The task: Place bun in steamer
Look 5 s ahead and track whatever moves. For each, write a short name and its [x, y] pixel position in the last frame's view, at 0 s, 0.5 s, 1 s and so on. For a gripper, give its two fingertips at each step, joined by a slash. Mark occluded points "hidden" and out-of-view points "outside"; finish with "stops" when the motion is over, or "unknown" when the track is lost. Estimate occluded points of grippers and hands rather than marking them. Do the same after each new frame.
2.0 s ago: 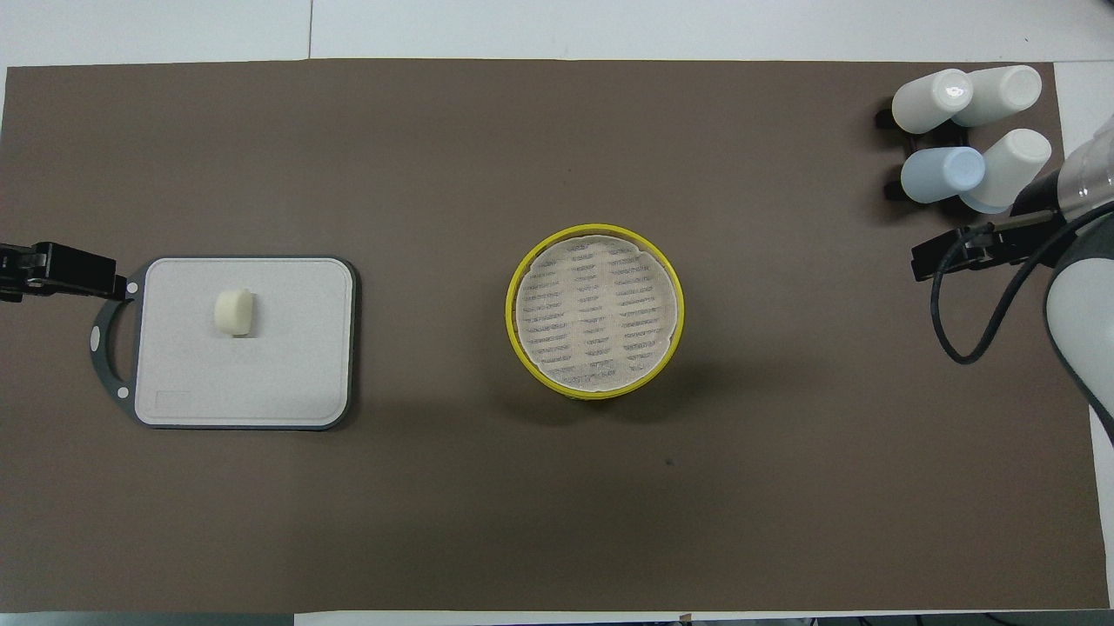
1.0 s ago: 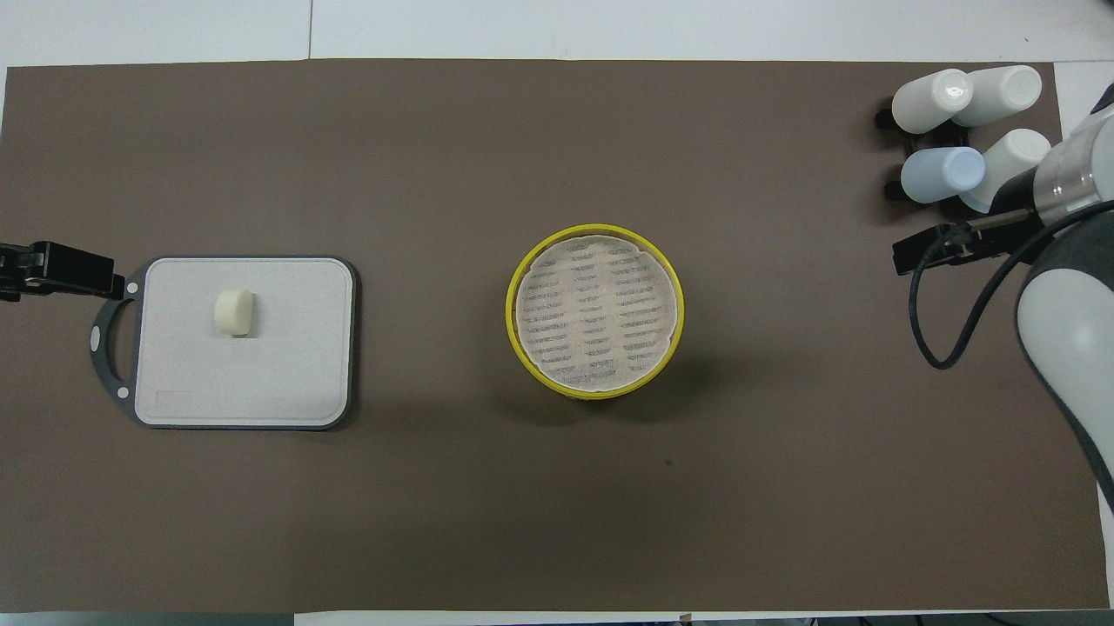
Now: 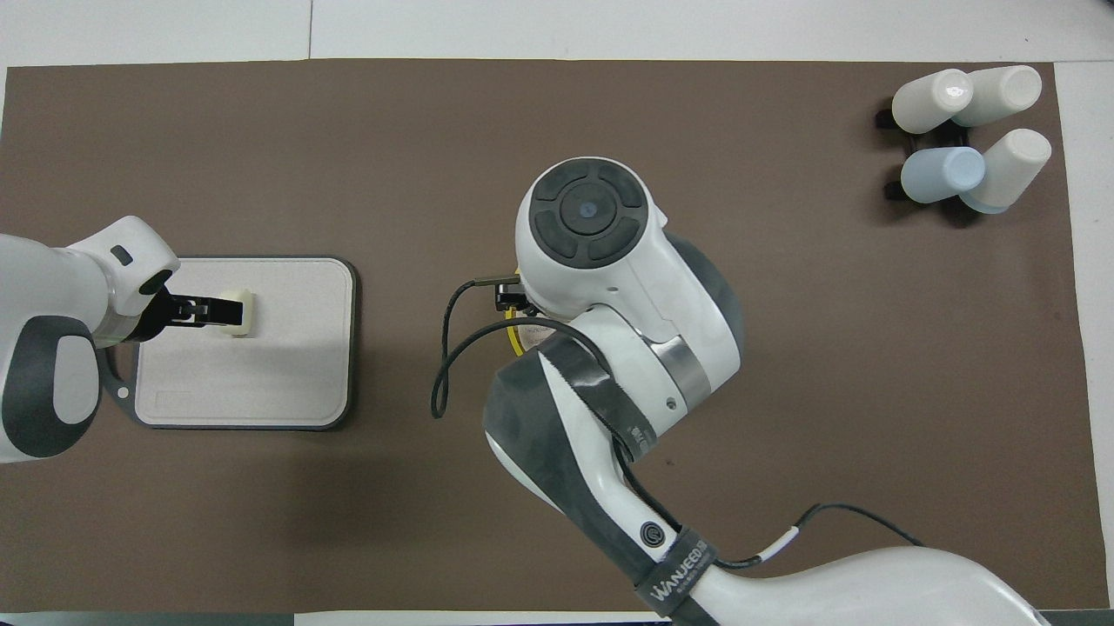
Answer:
small white bun: [235, 313] [235, 313] [235, 313] [238, 313] [239, 311] [231, 293] [351, 254] [507, 270] hidden hidden hidden
yellow-rimmed steamer lid with cloth liner: [595, 309] [595, 309] [595, 309] [595, 309] [596, 309] [601, 308] hidden [875, 147] [867, 167] [861, 183] [860, 186]
left gripper: [242, 304]/[242, 323] [263, 309]/[263, 329] [272, 310]/[272, 330] [265, 308]/[265, 328] [258, 306]/[258, 325] [245, 284]/[245, 307] [372, 238]/[365, 257] [552, 262]/[539, 281] [605, 294]/[590, 310] [613, 296]/[597, 313] [608, 287]/[592, 307]
right gripper: [519, 313]/[519, 283] [502, 314]/[520, 291] [496, 316]/[524, 300] [501, 315]/[521, 306] [507, 314]/[519, 308] [515, 309]/[527, 302] [739, 175]/[752, 169] [786, 160]/[798, 153] [776, 174]/[788, 167] [769, 186]/[781, 179] [767, 190]/[779, 183]

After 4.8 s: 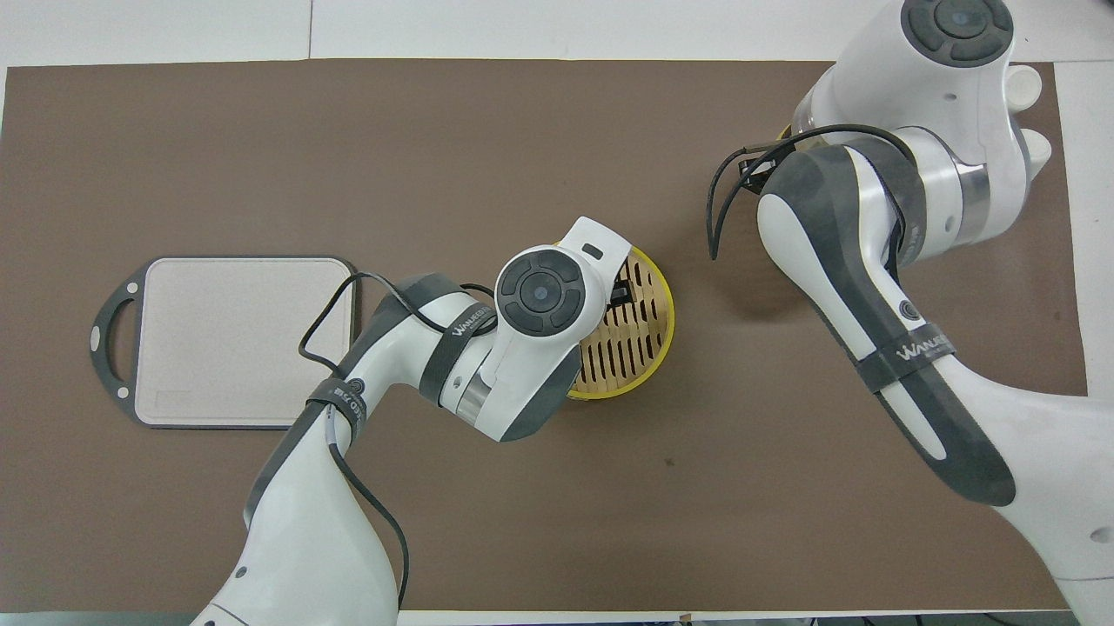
yellow-rimmed steamer lid with cloth liner: [860, 186] [852, 189] [718, 242] [636, 286] [592, 306] stops
left gripper: [620, 292]/[602, 313] [563, 276]/[552, 293] [240, 269]/[240, 285] [165, 280]/[165, 295] [129, 285]/[129, 301] [140, 281]/[139, 297] [144, 273]/[142, 288] stops
right gripper: [768, 190]/[780, 183] [758, 194]/[770, 187] [624, 247]/[637, 240] [544, 291]/[556, 284] [501, 311]/[513, 304] [499, 309]/[511, 303] [501, 310]/[516, 303] [498, 315]/[526, 303] [532, 272]/[549, 255] [588, 234]/[593, 213] [704, 217]/[699, 196]

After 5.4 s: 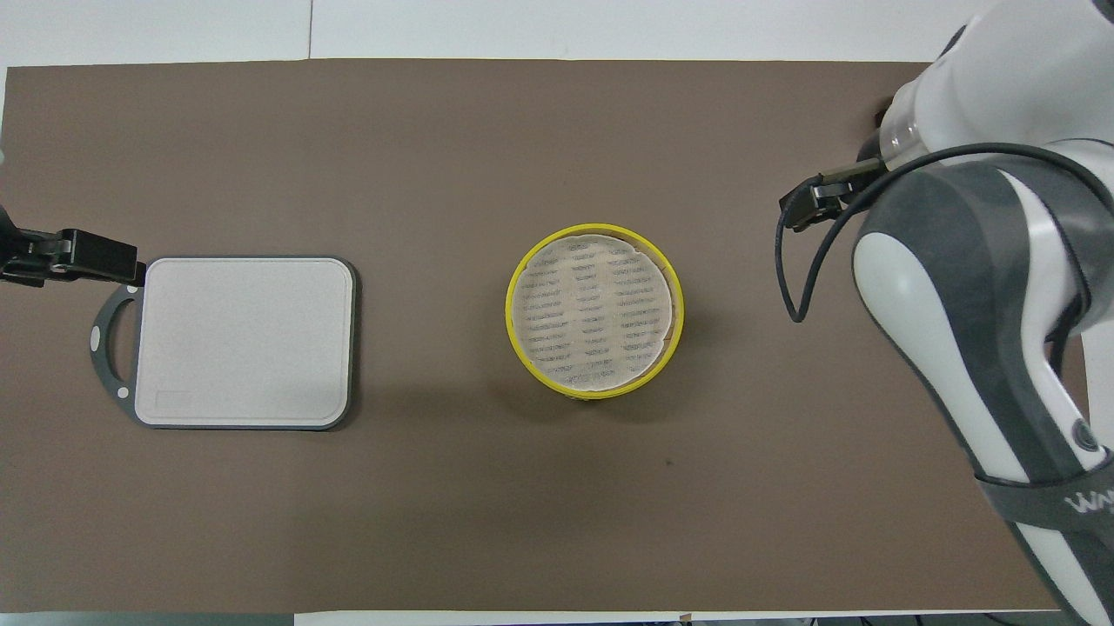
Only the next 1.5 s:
right gripper: [792, 230]/[785, 209] [871, 274]/[866, 254] [887, 270]/[882, 247] [896, 264]/[893, 242]

